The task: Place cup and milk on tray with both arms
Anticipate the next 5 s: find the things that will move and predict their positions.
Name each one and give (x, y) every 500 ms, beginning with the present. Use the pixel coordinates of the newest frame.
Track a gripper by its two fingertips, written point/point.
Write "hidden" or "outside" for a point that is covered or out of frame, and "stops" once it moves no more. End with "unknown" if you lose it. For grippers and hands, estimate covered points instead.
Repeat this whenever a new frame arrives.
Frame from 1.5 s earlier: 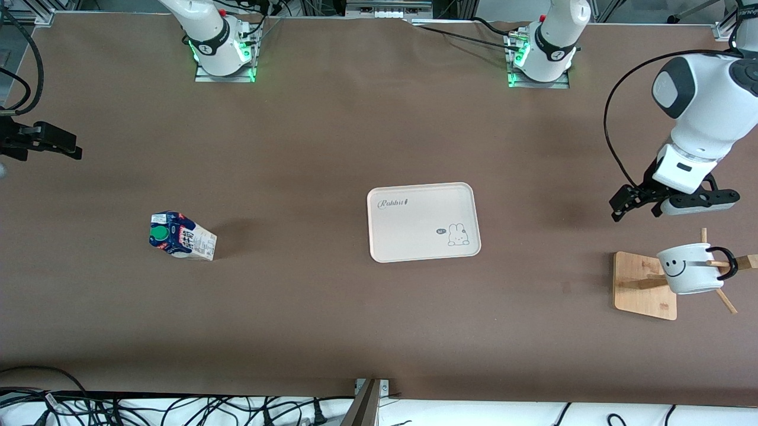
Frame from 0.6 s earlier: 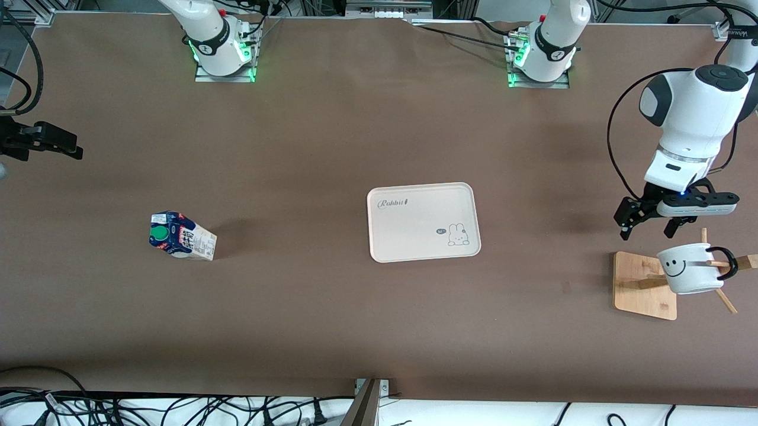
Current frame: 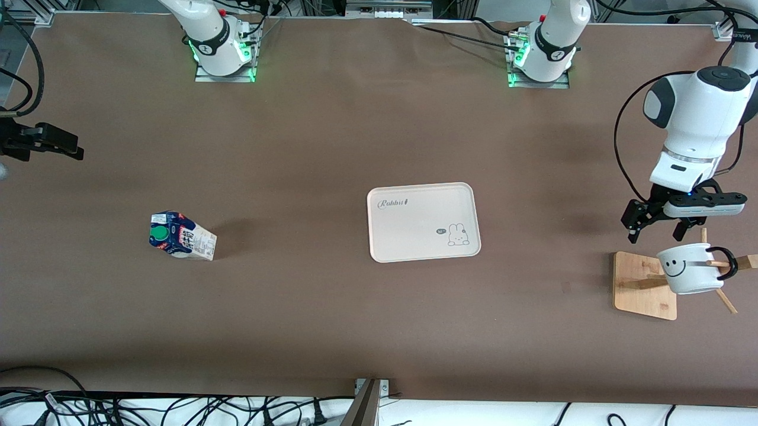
robot's left gripper: (633, 241)/(674, 239) (633, 201)/(674, 197) (622, 183)/(662, 177) (621, 205)/(659, 200) (626, 236)/(666, 234) (627, 251)/(669, 250) (636, 255)/(680, 255) (643, 255)/(687, 256) (658, 259)/(681, 259) (659, 260)/(689, 260) (667, 262)/(672, 262)
robot's right gripper: (30, 157)/(80, 156) (39, 164)/(87, 163) (61, 202)/(104, 202) (93, 223)/(131, 222) (119, 234)/(153, 233) (135, 241)/(167, 241) (148, 240)/(181, 238) (143, 232)/(175, 231) (144, 227)/(176, 226) (149, 226)/(179, 225) (163, 226)/(175, 225)

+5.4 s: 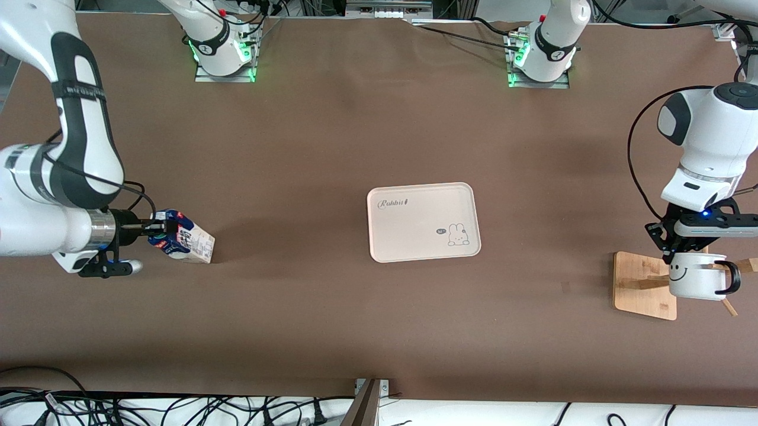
blue and white milk carton: (182, 237) (218, 238) (283, 226) (322, 205) (360, 209) (386, 204) (396, 209) (392, 218) (396, 220) stops
white smiley mug: (700, 276) (664, 279) (623, 264) (605, 240) (599, 227) (589, 224) (583, 224) (583, 224) (579, 223) (566, 223) (542, 220)
robot's left gripper: (667, 262)/(671, 263) (633, 263)/(637, 263) (599, 244)/(603, 244) (585, 215)/(588, 216) (584, 201)/(588, 202) (575, 201)/(579, 202) (571, 201)/(574, 202) (571, 202)/(574, 202) (571, 202)/(574, 202) (567, 202)/(571, 202) (516, 199)/(519, 199)
robot's right gripper: (165, 228)/(176, 227) (199, 225)/(211, 222) (265, 208)/(278, 206) (306, 182)/(318, 178) (350, 189)/(362, 185) (379, 182)/(392, 179) (390, 189)/(402, 187) (384, 199)/(397, 197) (387, 203)/(406, 201) (377, 195)/(413, 195) (301, 165)/(343, 169)

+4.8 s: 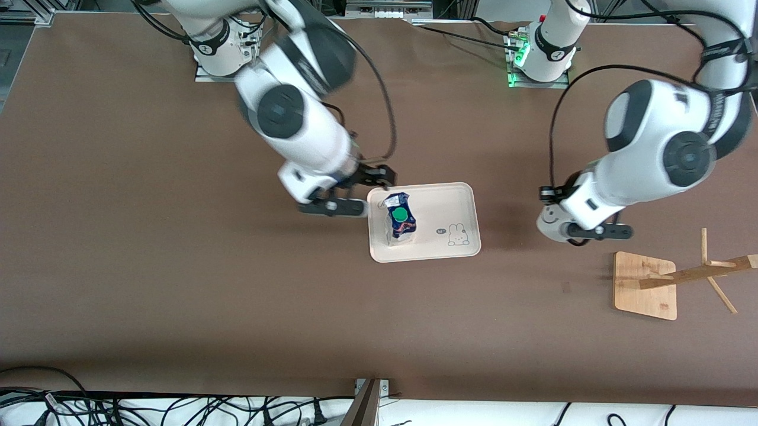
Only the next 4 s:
white smiley mug: (559, 222) (519, 217) (480, 212) (457, 209) stops
robot's left gripper: (548, 201)/(551, 201) (475, 198)/(478, 197) (442, 205)/(445, 204) (434, 205)/(436, 204) (437, 207)/(440, 205) (431, 214)/(451, 203) (465, 221)/(496, 204) (565, 184)/(605, 174) (616, 164)/(662, 162)
robot's right gripper: (346, 185)/(385, 187) (242, 160)/(287, 164) (150, 203)/(197, 198) (104, 202)/(152, 204) (74, 196)/(123, 200) (53, 194)/(101, 198) (47, 180)/(96, 183) stops

